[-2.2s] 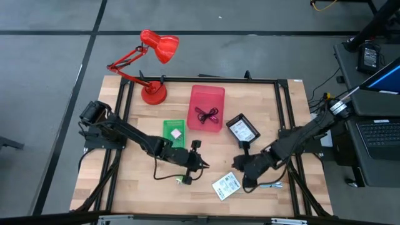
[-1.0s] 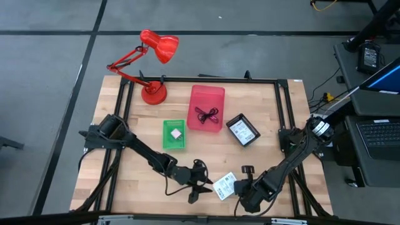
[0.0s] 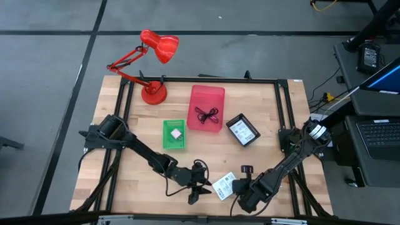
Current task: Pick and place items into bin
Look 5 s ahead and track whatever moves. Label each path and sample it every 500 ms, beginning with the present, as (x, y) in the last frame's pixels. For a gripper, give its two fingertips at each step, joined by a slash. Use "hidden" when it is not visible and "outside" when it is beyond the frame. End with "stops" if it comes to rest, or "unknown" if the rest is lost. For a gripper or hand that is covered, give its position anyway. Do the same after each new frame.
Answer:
white labeled packet: (226, 186) (226, 185) (226, 185) (226, 185) (226, 185) (225, 185) (225, 185) (225, 185) (222, 177) (218, 168) (215, 158)
robot's left gripper: (212, 186)/(211, 193) (212, 185)/(212, 191) (211, 179)/(213, 184) (210, 179)/(212, 184) (211, 179)/(213, 183) (213, 184)/(215, 189) (213, 183)/(215, 187) (213, 185)/(214, 187) (213, 187)/(213, 188) (211, 175)/(211, 177) (202, 158)/(202, 159)
robot's right gripper: (240, 188)/(240, 188) (239, 188)/(239, 188) (239, 188)/(239, 188) (239, 187)/(239, 187) (239, 187)/(239, 187) (238, 187)/(238, 187) (238, 186)/(238, 186) (238, 186)/(238, 186) (237, 185)/(237, 185) (238, 178)/(238, 178) (235, 171)/(235, 171)

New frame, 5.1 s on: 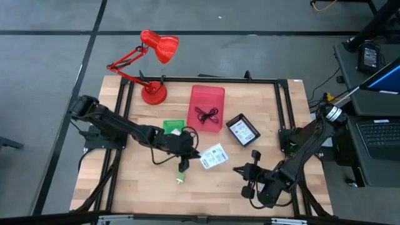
white labeled packet: (214, 156) (214, 137) (213, 129) (213, 128) (213, 129) (212, 129) (212, 130) (213, 129) (221, 126) (238, 121) (245, 123)
robot's left gripper: (201, 155)/(201, 156) (201, 135)/(201, 136) (200, 128)/(200, 130) (200, 127)/(200, 129) (200, 129)/(200, 131) (200, 129)/(200, 131) (200, 131)/(200, 133) (198, 128)/(197, 134) (190, 125)/(190, 127) stops
robot's right gripper: (234, 169)/(234, 169) (225, 156)/(226, 155) (224, 148)/(227, 142) (219, 141)/(222, 133) (217, 137)/(219, 129) (218, 135)/(219, 132) (218, 134)/(218, 133) (220, 132)/(220, 131) (227, 129)/(227, 128) (242, 123)/(242, 123) (252, 128)/(252, 128)

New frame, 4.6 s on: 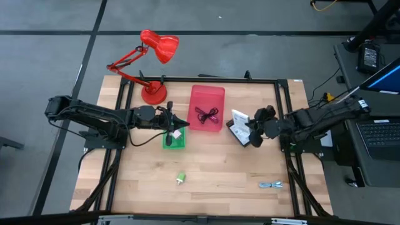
white labeled packet: (241, 121) (245, 124) (244, 125) (242, 125) (242, 127) (242, 129) (243, 130) stops
robot's right gripper: (246, 124)/(247, 123) (252, 130)/(253, 129) (252, 129)/(252, 128) (249, 127)/(249, 126) (247, 127)/(247, 126) (246, 127)/(246, 127) (244, 127)/(245, 126) (244, 125)/(245, 124) (240, 125)/(242, 122) (242, 124)/(245, 120) (238, 122)/(240, 117)

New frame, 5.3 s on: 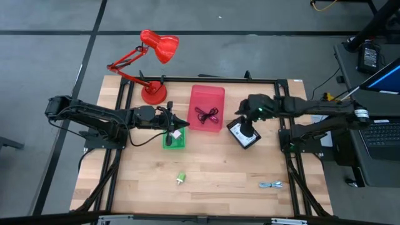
robot's left gripper: (190, 124)/(190, 124) (190, 124)/(190, 124) (188, 137)/(188, 137) (184, 152)/(184, 152) (181, 166)/(181, 166) (178, 163)/(179, 166) (176, 167)/(181, 173) (181, 175)/(187, 181) stops
robot's right gripper: (234, 121)/(235, 115) (230, 135)/(230, 129) (230, 146)/(230, 143) (230, 145)/(230, 145) (230, 145)/(230, 145) (231, 145)/(231, 145) (231, 146)/(231, 146) (228, 148)/(228, 148) stops

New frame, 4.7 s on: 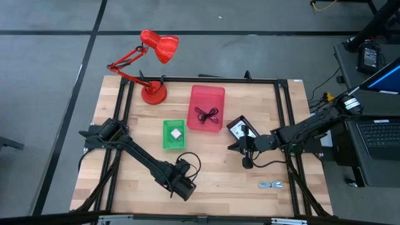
green charger plug: hidden hidden hidden hidden hidden hidden (184, 168) (182, 159) (179, 148) (177, 140) (176, 136)
robot's left gripper: (179, 176)/(186, 181) (178, 176)/(185, 182) (179, 175)/(185, 181) (180, 177)/(184, 182) (182, 175)/(184, 182) (189, 176)/(190, 182) (187, 170)/(188, 177) (181, 157)/(181, 163) (181, 147)/(181, 153) (182, 141)/(182, 147) (174, 130)/(175, 136)

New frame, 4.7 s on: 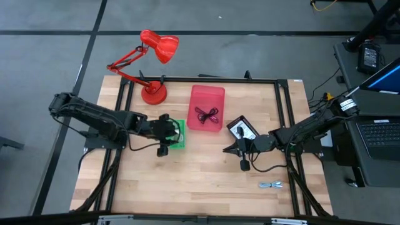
robot's left gripper: (179, 136)/(178, 142) (172, 130)/(173, 136) (172, 134)/(173, 139) (173, 136)/(174, 141) (174, 136)/(174, 142) (175, 138)/(175, 144) (177, 142)/(177, 143) (177, 146)/(177, 146) (178, 146)/(178, 146) (179, 144)/(179, 144) (179, 142)/(179, 143)
robot's right gripper: (223, 151)/(223, 151) (224, 151)/(223, 151) (224, 151)/(224, 151) (223, 151)/(223, 151) (223, 151)/(223, 151) (223, 151)/(223, 151) (223, 151)/(223, 151) (222, 151)/(222, 151) (235, 160)/(235, 160) (252, 172)/(252, 172) (273, 185)/(273, 185)

